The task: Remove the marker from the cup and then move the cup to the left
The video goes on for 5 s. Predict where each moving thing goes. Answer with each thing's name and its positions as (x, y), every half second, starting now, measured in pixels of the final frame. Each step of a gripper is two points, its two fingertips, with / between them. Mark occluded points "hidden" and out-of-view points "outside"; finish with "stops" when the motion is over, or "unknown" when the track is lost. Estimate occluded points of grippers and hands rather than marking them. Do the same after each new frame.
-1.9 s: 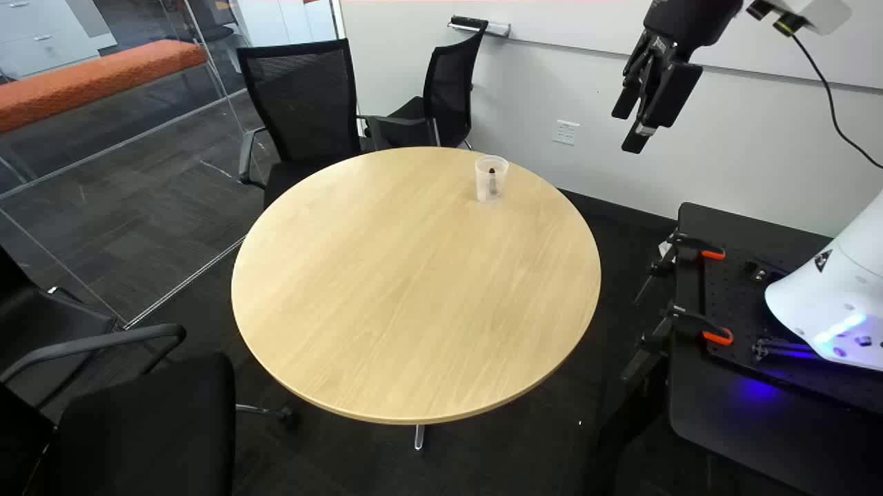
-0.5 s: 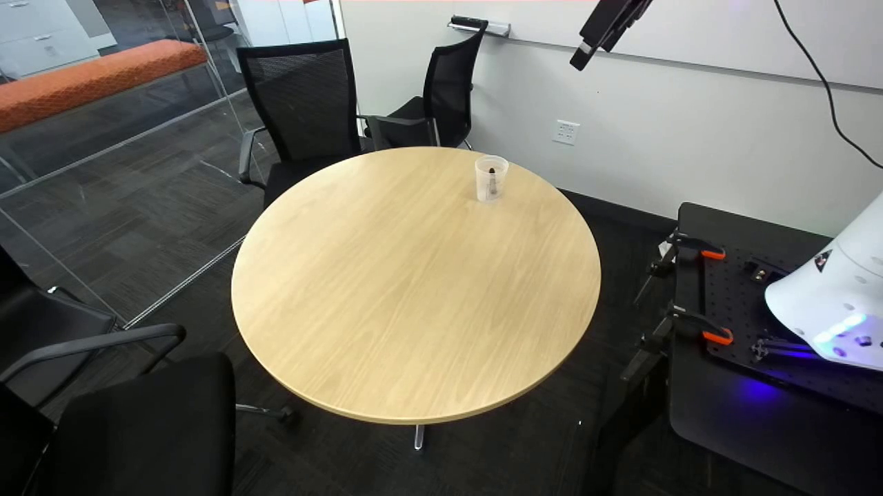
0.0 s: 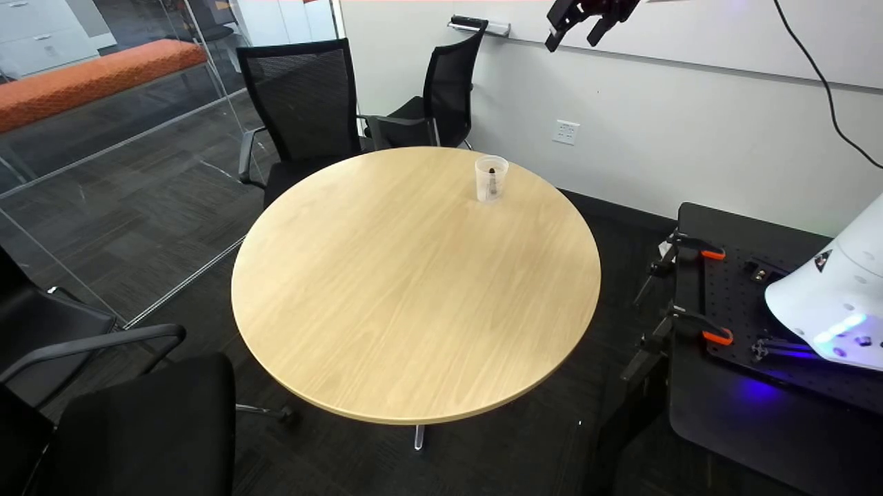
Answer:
gripper: (588, 40)/(550, 46) (566, 68)/(527, 71) (551, 103)/(514, 105) (545, 137)/(510, 140) (546, 139)/(510, 142) (538, 139)/(503, 141) (524, 146)/(490, 146) (518, 157)/(486, 156) (509, 161)/(484, 161) (501, 163)/(480, 163) (498, 166)/(478, 165)

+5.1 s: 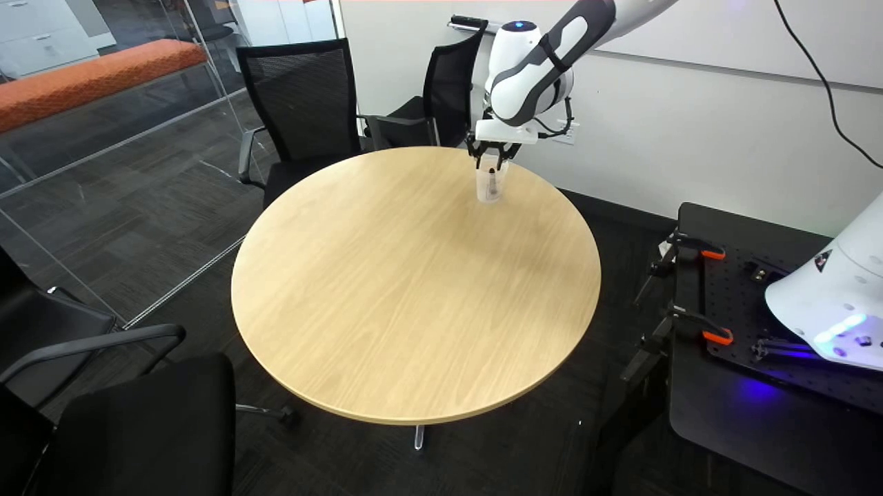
black-capped marker: (493, 182) (490, 182) (490, 181) (488, 177) (488, 166) (489, 154) (479, 148) (468, 162) (467, 186) (462, 205) (450, 228)
gripper: (498, 166)/(478, 165) (492, 167)/(487, 167) (492, 167)/(487, 166) (490, 162)/(484, 161) (492, 151)/(486, 150) (497, 137)/(490, 137) (486, 134)/(481, 135) (473, 152)/(468, 154) (472, 178)/(467, 180) (469, 191)/(464, 194) (479, 182)/(457, 192)

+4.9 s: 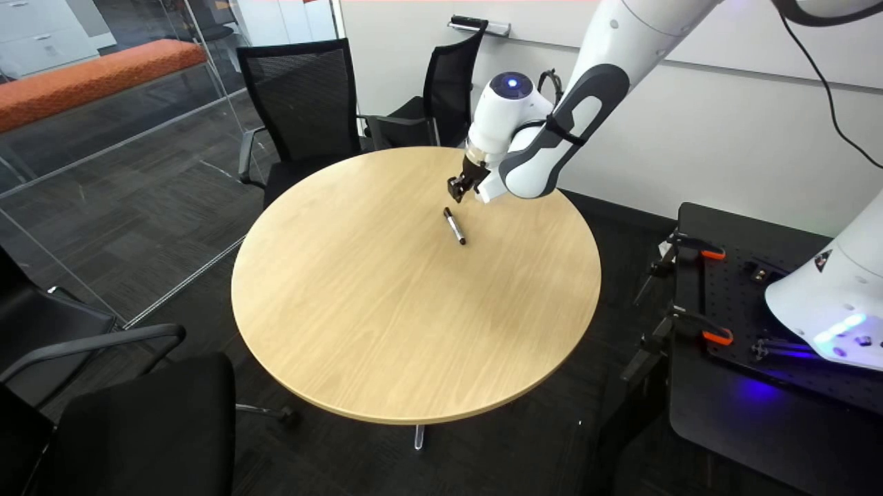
black-capped marker: (454, 226) (438, 232) (428, 234) (413, 242) (399, 250) (385, 259) (368, 274) (351, 291) (335, 314) (321, 343) (311, 381)
translucent plastic cup: (488, 179) (488, 179) (488, 179) (488, 179) (488, 179) (488, 179) (488, 179) (489, 179) (489, 177) (481, 171) (468, 168)
gripper: (475, 189)/(458, 198) (497, 153)/(467, 162) (513, 141)/(483, 152) (510, 147)/(482, 159) (503, 155)/(479, 169) (497, 161)/(477, 176) (493, 163)/(474, 178) (487, 172)/(476, 182) (480, 178)/(479, 179) (475, 172)/(474, 173) (458, 168)/(457, 169)

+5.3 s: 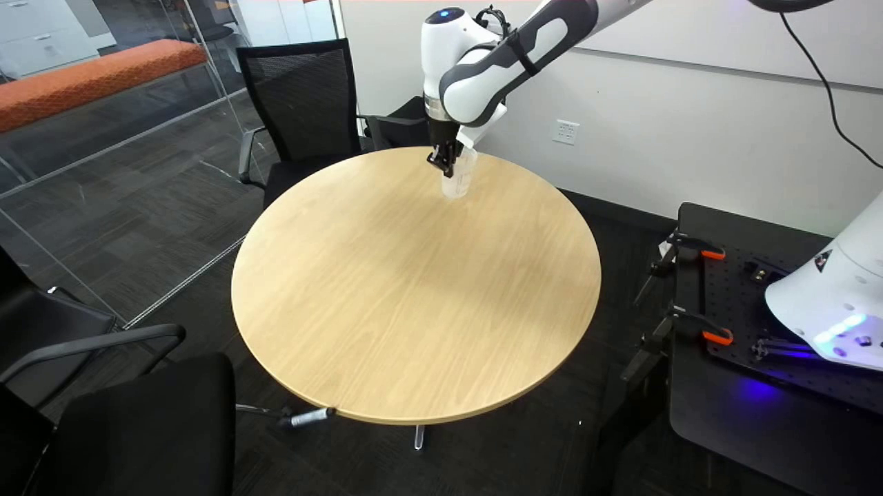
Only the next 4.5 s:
translucent plastic cup: (458, 172) (450, 190) (446, 211) (449, 222) stops
gripper: (448, 173)/(448, 174) (439, 195)/(438, 196) (436, 218)/(436, 219) (442, 228)/(442, 229) (448, 222)/(444, 236) (444, 201)/(435, 230) (447, 179)/(435, 210) (457, 154)/(440, 186) (468, 138)/(449, 171) (469, 139)/(449, 173)

